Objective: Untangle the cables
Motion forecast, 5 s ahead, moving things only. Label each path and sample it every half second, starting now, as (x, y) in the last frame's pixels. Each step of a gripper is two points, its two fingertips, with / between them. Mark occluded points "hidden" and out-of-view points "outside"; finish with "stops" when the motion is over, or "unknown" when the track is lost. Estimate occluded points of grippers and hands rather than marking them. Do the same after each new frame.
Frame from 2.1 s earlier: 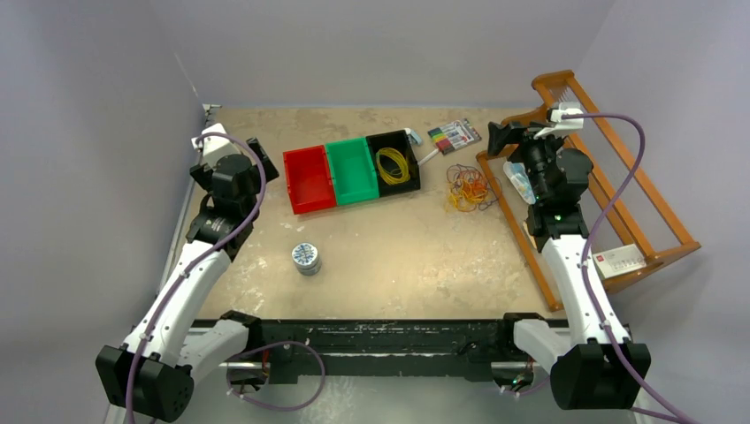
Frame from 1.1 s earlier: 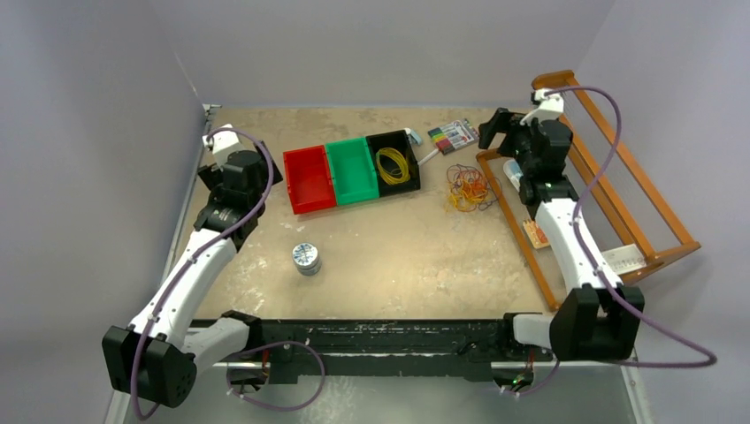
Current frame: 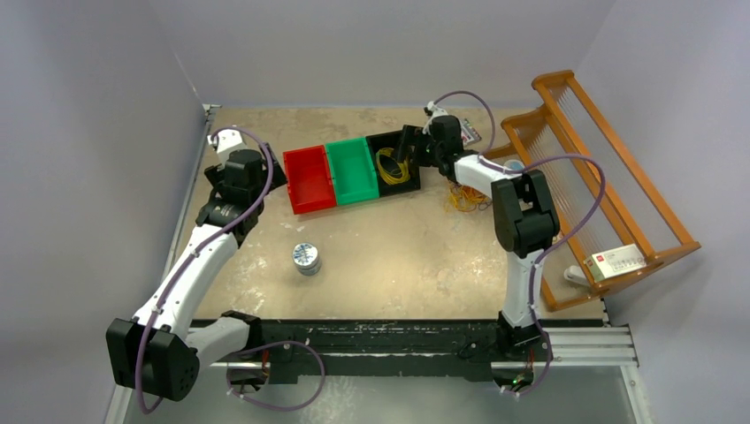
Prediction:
red bin: (309, 179) (295, 185) (284, 187) stops
green bin: (352, 171) (336, 173) (326, 176) stops
black bin: (394, 163) (377, 162) (367, 164) stops
coiled yellow cable: (393, 165) (377, 165) (367, 167) stops
orange and yellow cable tangle: (469, 190) (469, 190) (469, 190) (469, 190) (469, 190) (467, 190) (455, 194) (444, 198) (421, 212) (411, 224) (411, 224)
thin purple cable: (466, 184) (466, 184) (466, 184) (466, 184) (466, 184) (465, 184) (454, 187) (443, 189) (419, 201) (408, 211) (408, 211)
thin purple cable: (477, 191) (477, 191) (477, 191) (477, 191) (477, 191) (475, 191) (464, 195) (453, 198) (432, 211) (424, 221) (425, 220)
robot's right gripper: (392, 155)/(416, 158) (367, 151)/(390, 153) (375, 147)/(402, 147) (426, 164)/(457, 170) (456, 176)/(486, 188) (459, 189)/(487, 200) (465, 187)/(471, 188) (457, 193)/(457, 193) (415, 216)/(415, 216) (412, 204)/(433, 202) (421, 189)/(441, 187)

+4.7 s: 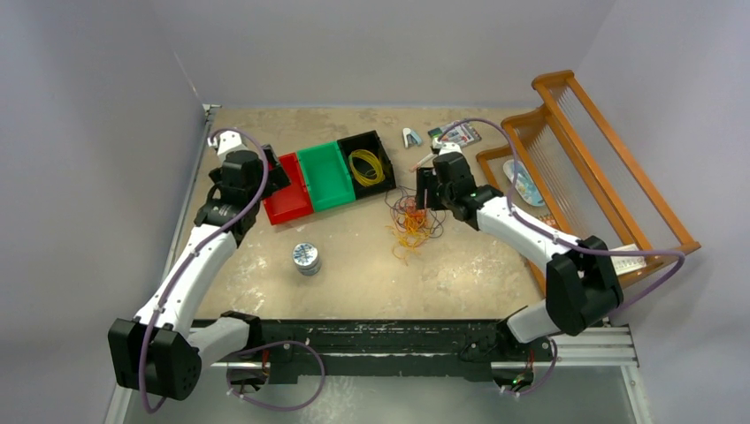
thin purple cable: (424, 220) (426, 220) (427, 220) (427, 220) (430, 230) stops
robot's left gripper: (247, 186)/(281, 171) (254, 184)/(288, 170) (255, 184)/(289, 171) (255, 184)/(288, 171) (256, 184)/(289, 171) (257, 183)/(290, 171) (257, 184)/(290, 171) (258, 185)/(291, 173) (260, 180)/(293, 167) (303, 169)/(334, 164) (360, 178)/(390, 189)
robot's right gripper: (418, 198)/(439, 197) (417, 190)/(436, 187) (402, 186)/(417, 181) (401, 191)/(407, 189) (411, 208)/(412, 207) (411, 199)/(419, 196) (407, 200)/(415, 197) (411, 198)/(411, 198) (416, 165)/(416, 165) (418, 157)/(418, 157) (417, 157)/(417, 157)

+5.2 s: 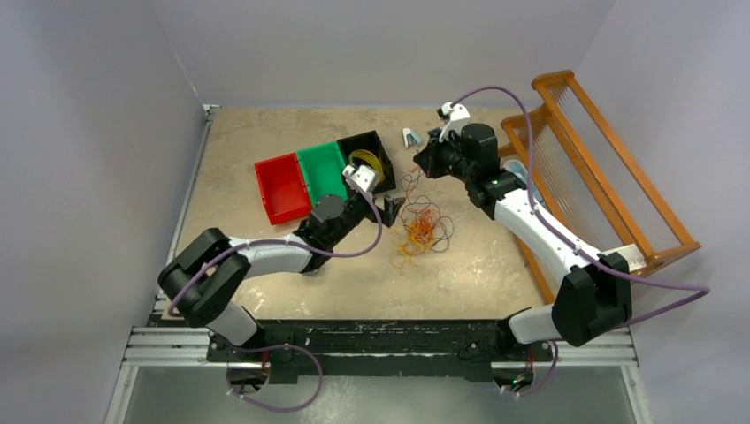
thin purple cable: (418, 200) (419, 199) (420, 191) (424, 175) (437, 148) (443, 135) (445, 130) (443, 130) (435, 135) (402, 128) (361, 118)
robot's left gripper: (377, 179)/(405, 198) (399, 170)/(424, 192) (420, 183)/(427, 189) (426, 195)/(428, 197) (422, 210)/(425, 214) (419, 216)/(423, 220) (406, 194)/(422, 206) (364, 187)/(391, 193) (322, 181)/(356, 182) (272, 180)/(305, 173) (247, 189)/(282, 180)
robot's right gripper: (415, 157)/(415, 157) (412, 160)/(412, 160) (419, 143)/(419, 143) (433, 117)/(433, 117) (469, 84)/(469, 84) (495, 61)/(495, 61) (488, 66)/(488, 66) (474, 70)/(474, 70) (459, 73)/(459, 73) (421, 70)/(421, 70) (375, 56)/(375, 56)

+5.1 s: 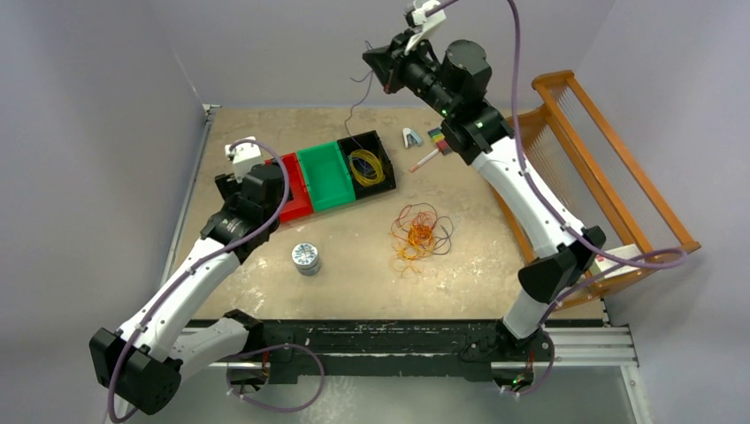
thin purple cable: (355, 117) (331, 125) (324, 142) (324, 157) (325, 170) (326, 174) (327, 178) (327, 178) (327, 178) hidden hidden
robot's left gripper: (241, 192)/(275, 182) (227, 196)/(261, 183) (228, 197)/(261, 183) (229, 197)/(262, 184) (229, 197)/(261, 185) (230, 197)/(262, 185) (231, 197)/(262, 185) (237, 195)/(268, 183) (274, 193)/(303, 187) (314, 197)/(342, 196) (323, 197)/(350, 197)
robot's right gripper: (363, 53)/(363, 53) (327, 57)/(327, 57) (323, 82)/(323, 82) (330, 115)/(330, 115) (328, 139)/(328, 139) (317, 167)/(317, 167) (321, 165)/(327, 158) (325, 152)/(333, 144) (371, 158)/(384, 153) (427, 192)/(441, 192) (445, 217)/(461, 221)

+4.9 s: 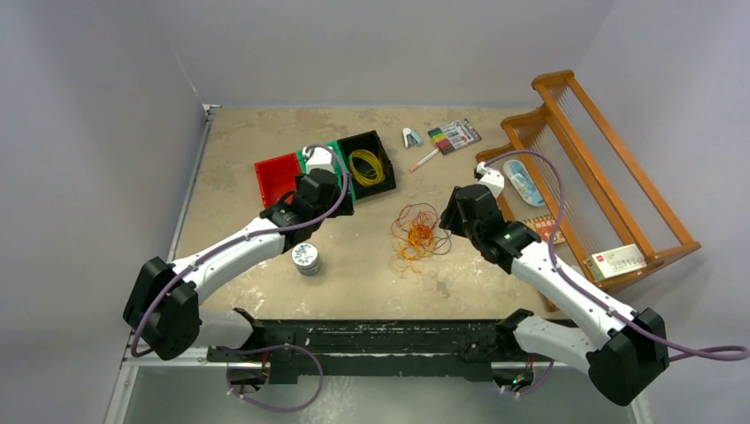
thin purple cable: (432, 234) (432, 234) (432, 234) (433, 234) (435, 228) (435, 220) (436, 213) (439, 203) (439, 196) (439, 190) (439, 188)
robot's left gripper: (322, 197)/(349, 197) (323, 195)/(350, 195) (323, 195)/(350, 195) (322, 195)/(350, 195) (320, 184)/(352, 183) (326, 181)/(357, 181) (336, 176)/(366, 179) (362, 164)/(387, 171) (398, 170)/(420, 188) (409, 187)/(429, 210) (417, 199)/(435, 218)
robot's right gripper: (444, 214)/(460, 219) (444, 226)/(456, 229) (441, 234)/(449, 236) (443, 226)/(443, 226) (452, 205)/(452, 205) (457, 188)/(457, 188) (458, 174)/(458, 174) (456, 159)/(456, 159) (451, 151)/(451, 151) (450, 144)/(450, 144) (448, 142)/(448, 142)

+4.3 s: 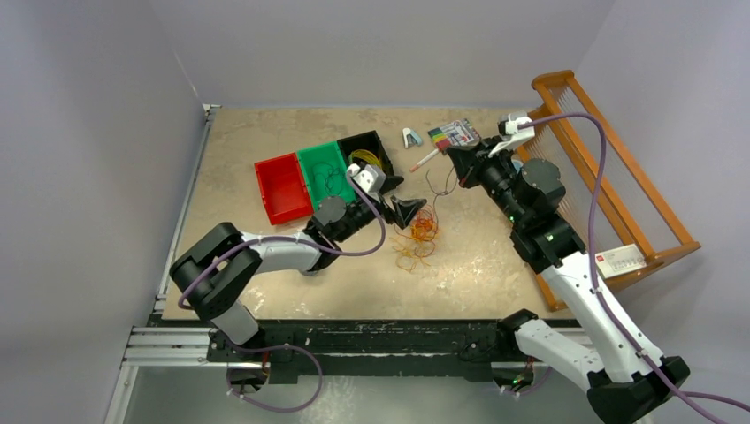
thin purple cable: (439, 191) (439, 189) (439, 187) (438, 183) (448, 159) (463, 144) (489, 135) (513, 126) (536, 124) (567, 136) (566, 140)
robot's left gripper: (405, 178)/(426, 199) (415, 198)/(433, 218) (421, 198)/(438, 217) (433, 198)/(448, 214) (441, 219)/(448, 226) (437, 224)/(444, 230) (434, 226)/(441, 232) (433, 227)/(440, 233) (431, 228)/(438, 234) (428, 230)/(435, 236) (423, 225)/(436, 236)
robot's right gripper: (450, 146)/(450, 146) (449, 143)/(449, 143) (447, 143)/(447, 143) (446, 139)/(446, 139) (461, 104)/(461, 104) (480, 85)/(480, 85) (526, 60)/(526, 60) (565, 41)/(565, 41) (603, 27)/(603, 27) (690, 10)/(690, 10) (637, 9)/(637, 9)

